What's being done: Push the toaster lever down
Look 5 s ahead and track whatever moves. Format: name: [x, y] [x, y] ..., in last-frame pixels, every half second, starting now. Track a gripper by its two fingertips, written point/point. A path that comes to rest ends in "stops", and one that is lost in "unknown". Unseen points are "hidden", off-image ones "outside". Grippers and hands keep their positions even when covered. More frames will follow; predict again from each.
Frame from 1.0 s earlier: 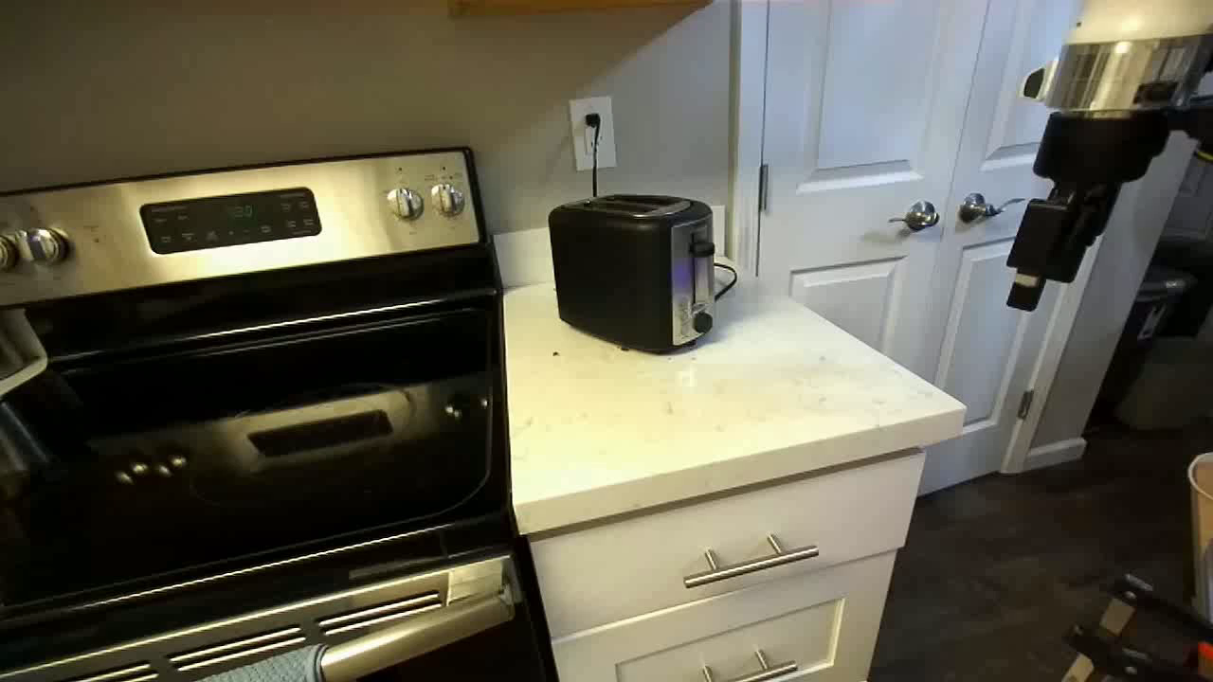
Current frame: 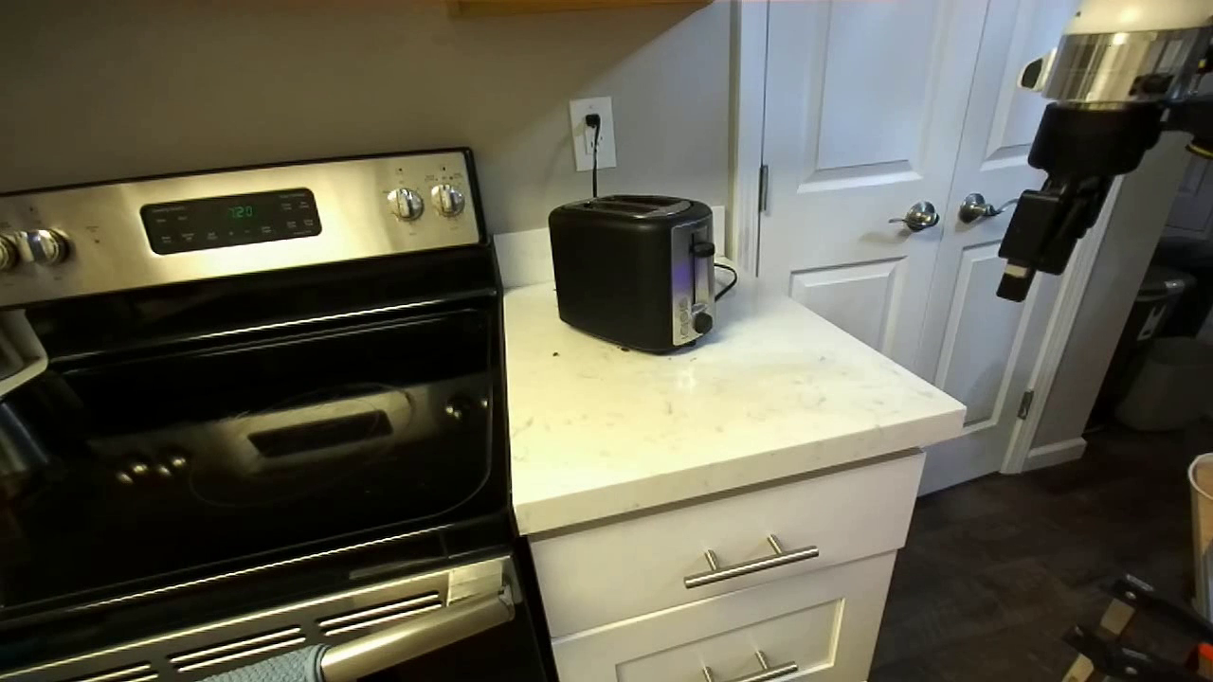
black toaster lever: [703, 248] [703, 248] [703, 248] [703, 248] [703, 248] [703, 248] [703, 248] [703, 250] [703, 260] [703, 285] [699, 300]
gripper: [1048, 271]/[1010, 295] [959, 142]/[920, 154] [896, 104]/[869, 108] [828, 147]/[820, 148] [763, 174]/[763, 174] [724, 203]/[724, 203] [716, 229]/[716, 229] [713, 244]/[713, 244] [712, 253]/[711, 253] [710, 273]/[710, 274] [708, 294]/[708, 294]

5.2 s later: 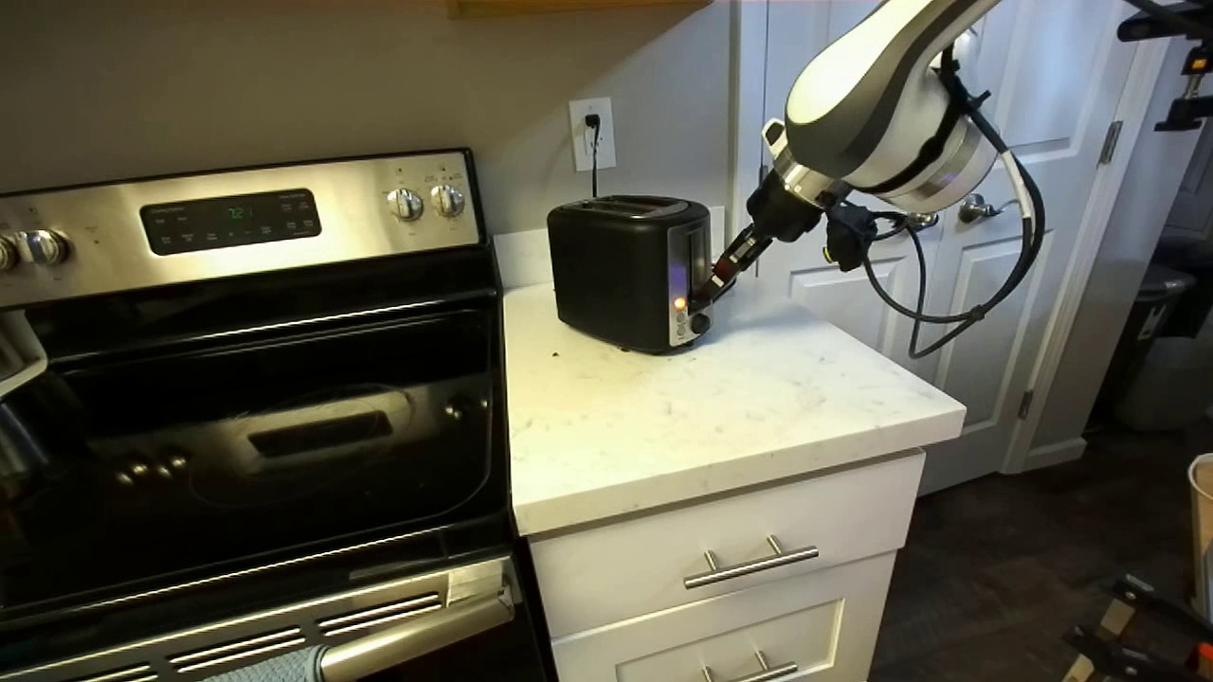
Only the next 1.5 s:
gripper: [708, 293]/[707, 294] [707, 285]/[707, 285] [785, 269]/[784, 269] [867, 201]/[866, 201]

